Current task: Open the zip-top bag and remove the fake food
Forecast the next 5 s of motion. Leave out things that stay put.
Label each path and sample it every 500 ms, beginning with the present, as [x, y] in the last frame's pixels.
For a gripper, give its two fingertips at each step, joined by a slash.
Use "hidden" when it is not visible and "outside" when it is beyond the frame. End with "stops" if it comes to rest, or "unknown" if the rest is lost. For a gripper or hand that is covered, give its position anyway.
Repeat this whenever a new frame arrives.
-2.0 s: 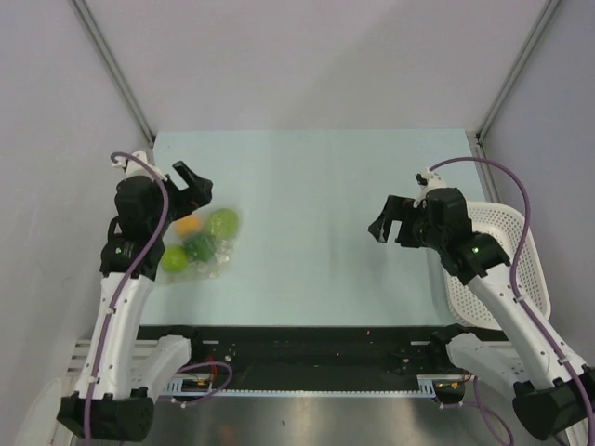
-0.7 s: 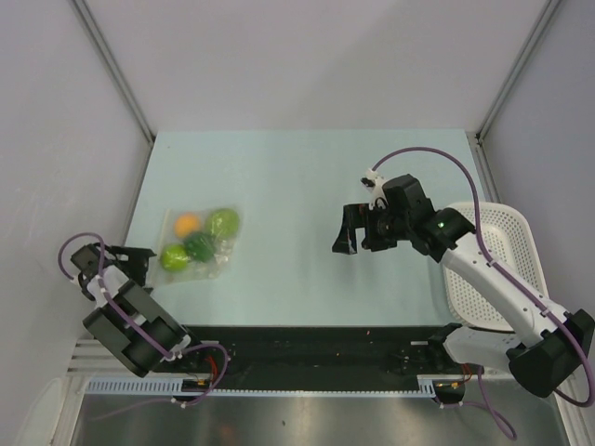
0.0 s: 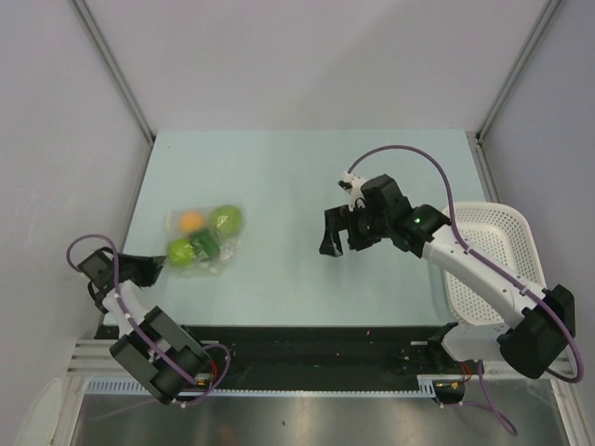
clear dotted zip-top bag: [203, 239] [227, 219] [240, 218] [239, 221] [233, 225] [231, 226] [230, 230] [233, 228] [241, 222] [251, 230] [256, 229]
orange fake fruit: [192, 222] [219, 211] [228, 213] [226, 216] hidden hidden hidden hidden hidden hidden [233, 244]
bright green fake apple: [180, 252] [210, 224] [227, 222] [223, 228] hidden hidden [218, 239] [221, 236] [229, 227] [243, 238] [242, 237]
dark green fake pepper: [205, 243] [236, 222] [249, 218] hidden hidden hidden hidden hidden [255, 223] [263, 228] [265, 228]
pale green fake cabbage: [226, 220] [250, 207] [254, 209] [252, 210] [246, 214] [245, 217] [245, 219] [245, 219] hidden [251, 221] [253, 223]
robot's left gripper: [163, 259]/[164, 259] [191, 216]/[191, 215] [214, 220]/[215, 219] [210, 229]/[210, 228] [206, 233]/[206, 232] [196, 234]/[202, 225] [196, 216]/[197, 213] [192, 232]/[199, 221] [195, 231]/[207, 222] [219, 230]/[234, 237] [218, 229]/[232, 242]
robot's right gripper: [321, 250]/[347, 241] [285, 249]/[310, 233] [241, 244]/[260, 218] [223, 253]/[230, 226] [204, 239]/[206, 230] [204, 228]/[204, 226] [214, 235]/[214, 235] [215, 237]/[215, 237] [225, 221]/[225, 221] [241, 240]/[241, 240] [243, 232]/[243, 232]

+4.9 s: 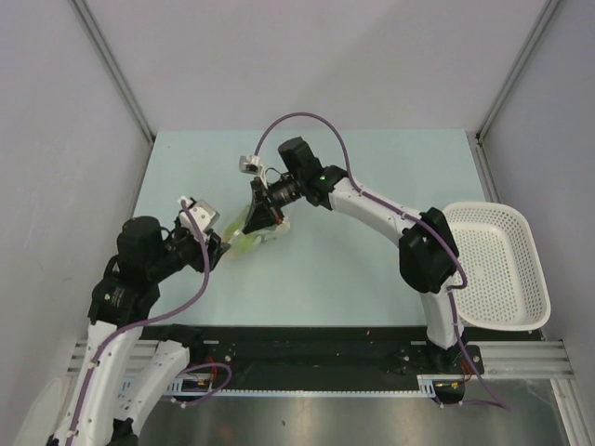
clear dotted zip-top bag: [256, 229] [256, 230] [257, 230] [257, 232] [257, 232] [253, 232] [241, 240] [234, 250] [249, 245] [239, 248] [245, 250]
orange fake fruit: [233, 244] [231, 244] [231, 245] [232, 247] [231, 249] [228, 252] [227, 267] [221, 278] [228, 262] [221, 268] [228, 269]
bright green fake apple: [242, 237] [244, 239] [243, 241] [243, 241] [245, 237] [247, 231] [241, 238] [235, 248] [254, 241] [244, 245] [251, 247]
dark green fake pepper: [265, 228] [264, 230] [265, 231] [265, 233] [266, 233] [269, 233] [259, 239] [248, 253] [270, 250] [255, 255] [264, 256]
pale green fake cabbage: [253, 223] [253, 224] hidden hidden hidden [249, 251] [244, 268] [234, 283] [246, 271] [232, 281] [243, 281]
robot's left gripper: [214, 230]/[230, 243] [230, 226]/[237, 233] [237, 231]/[237, 231] [235, 231]/[235, 231] [235, 234]/[235, 234] [231, 227]/[231, 227] [224, 236]/[224, 236] [219, 250]/[219, 250] [226, 238]/[226, 238] stops
robot's right gripper: [243, 232]/[243, 232] [240, 234]/[240, 234] [239, 239]/[238, 233] [233, 239]/[233, 239] [241, 223]/[241, 223] [251, 198]/[251, 198] [243, 189]/[243, 189] [263, 171]/[264, 170] [260, 201]/[255, 182] [282, 191]/[287, 172] [263, 217]/[258, 194]

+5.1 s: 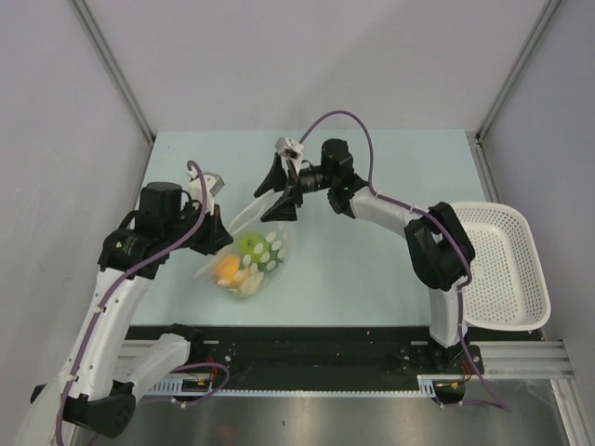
clear dotted zip-top bag: [246, 251] [238, 255] [236, 258] [242, 251] [241, 250] [239, 250] [239, 249] [243, 243] [247, 239] stops
orange fake fruit: [230, 269] [221, 272] [222, 278] [227, 272] [221, 268] [219, 267] [220, 266] [226, 260] [234, 258] [242, 261] [246, 260]
bright green fake apple: [253, 247] [245, 248] [244, 247] [248, 242] [247, 242] [247, 242] [248, 241] [249, 233] stops
dark green fake pepper: [266, 256] [255, 259] [254, 259] [256, 255] [256, 255] [256, 255] [256, 254] [256, 249] stops
pale green fake cabbage: [244, 282] [231, 286] [233, 291] [234, 287] [233, 284] [233, 284] [234, 283] [236, 277] [241, 276] [247, 279] [250, 279]
robot's left gripper: [231, 238]/[231, 238] [231, 240]/[231, 240] [224, 245]/[224, 245] [230, 244]/[244, 247] [216, 233]/[233, 236] [217, 230]/[231, 231] [221, 238]/[222, 238] [217, 245]/[217, 245] [218, 260]/[218, 260] [238, 254]/[238, 254] [239, 255]/[239, 255]
robot's right gripper: [261, 218]/[255, 195] [254, 209]/[254, 209] [246, 209]/[246, 209] [251, 204]/[251, 204] [253, 205]/[253, 205] [253, 206]/[253, 206] [253, 206]/[253, 206] [253, 198]/[253, 198] [251, 190]/[252, 185] [260, 180]/[284, 178] [238, 217]/[262, 215]

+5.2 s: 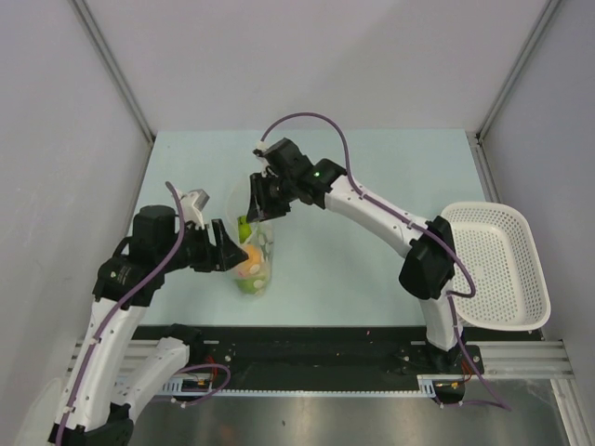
orange fake fruit: [248, 259] [251, 260] [255, 259] [256, 259] [258, 259] [259, 261] [258, 266] [256, 270] [258, 251] [344, 215] [462, 239]
pale green fake cabbage: [251, 279] [252, 279] [248, 273] [245, 267] [246, 264] [244, 263] [241, 261] [240, 258] [243, 257] stops
robot's left gripper: [227, 254]/[247, 254] [220, 221]/[245, 216] [229, 211]/[229, 211] [242, 207]/[242, 207] [244, 205]/[244, 205] [239, 210]/[239, 210] [243, 216]/[243, 216] [244, 222]/[244, 222] [243, 225]/[243, 225] stops
robot's right gripper: [248, 221]/[256, 220] [256, 227]/[261, 226] [277, 219]/[280, 219] [270, 214]/[287, 208] [256, 237]/[263, 233] [251, 258]/[272, 250] [248, 267]/[270, 258] [250, 277]/[265, 270] [252, 258]/[268, 252] [303, 197]/[321, 198] [482, 232]/[500, 250]

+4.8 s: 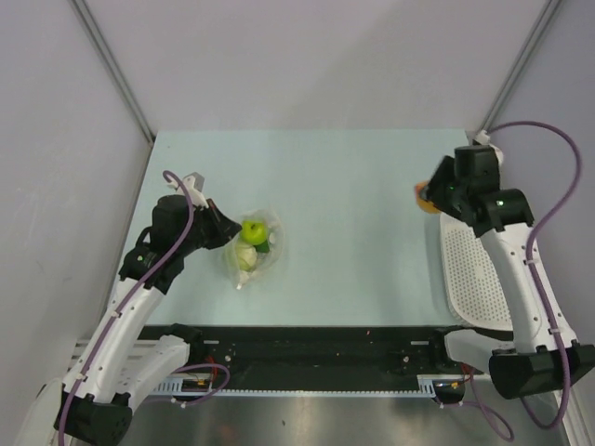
orange fake fruit: [429, 197] [497, 282] [493, 298] [506, 306] hidden [513, 307] stops
bright green fake apple: [255, 231] [257, 234] [265, 245] [266, 246] [266, 247] [267, 250] [265, 250] [266, 250] [266, 249] [265, 247] [262, 244]
robot's left gripper: [240, 226]/[240, 226] [242, 228]/[242, 228] [244, 229]/[244, 229] [246, 230]/[246, 230] stops
robot's right gripper: [424, 193]/[444, 204] [493, 274]/[508, 292] [485, 284]/[501, 308] [436, 218]/[468, 239] [283, 247]/[299, 235] [259, 255]/[266, 242] [260, 259]/[268, 234] [254, 256]/[265, 229] [258, 257]/[271, 230] [264, 256]/[276, 235] [260, 257]/[274, 235]

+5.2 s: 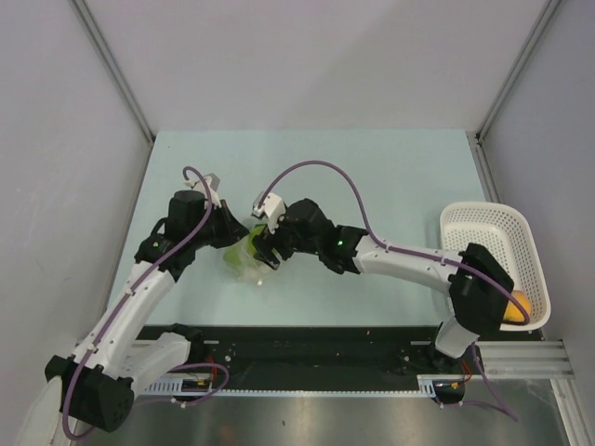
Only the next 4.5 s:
bright green fake apple: [261, 242] [369, 236] [462, 244] [466, 270] [472, 276] [482, 286] hidden hidden hidden [486, 284]
robot's right gripper: [257, 253]/[271, 231] [337, 204]/[363, 194] [459, 240]/[484, 258] [454, 256]/[479, 281] [405, 211]/[439, 222] [285, 224]/[293, 221] [256, 238]/[259, 236] [258, 242]/[265, 236] [248, 244]/[254, 239] [238, 255]/[257, 241]

